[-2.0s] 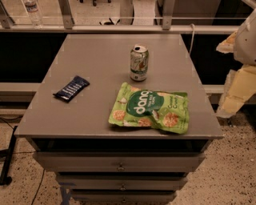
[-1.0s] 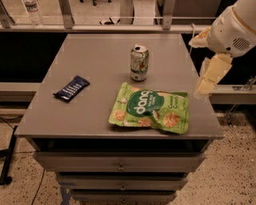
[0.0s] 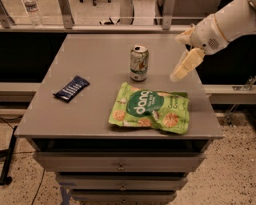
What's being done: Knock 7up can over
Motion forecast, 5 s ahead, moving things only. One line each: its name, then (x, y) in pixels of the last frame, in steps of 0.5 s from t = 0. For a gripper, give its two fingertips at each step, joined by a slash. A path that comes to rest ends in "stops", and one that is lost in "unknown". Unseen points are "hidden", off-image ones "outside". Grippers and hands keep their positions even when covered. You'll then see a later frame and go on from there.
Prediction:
robot gripper: (173, 79)/(176, 38) (171, 79)/(175, 39) (167, 78)/(173, 39) (157, 75)/(166, 38) (146, 73)/(156, 38) (138, 75)/(147, 41) (133, 78)/(142, 44) (130, 81)/(141, 48) (132, 80)/(142, 48) (132, 74)/(139, 54) (136, 69)/(141, 53)

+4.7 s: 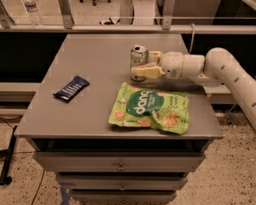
7up soda can: (139, 63) (144, 58) (148, 54) (151, 50) (152, 51) (154, 54) (156, 56) (154, 59) (151, 63) (148, 66) (147, 69)
robot gripper: (132, 71)/(138, 56) (137, 67)/(143, 51) (142, 63)/(147, 47) (146, 60)/(150, 43) (150, 61)/(150, 45) (154, 65)/(152, 49) (158, 66)/(154, 51) (158, 69)/(152, 54) (156, 72)/(149, 57) (153, 75)/(145, 61) (153, 78)/(144, 64)

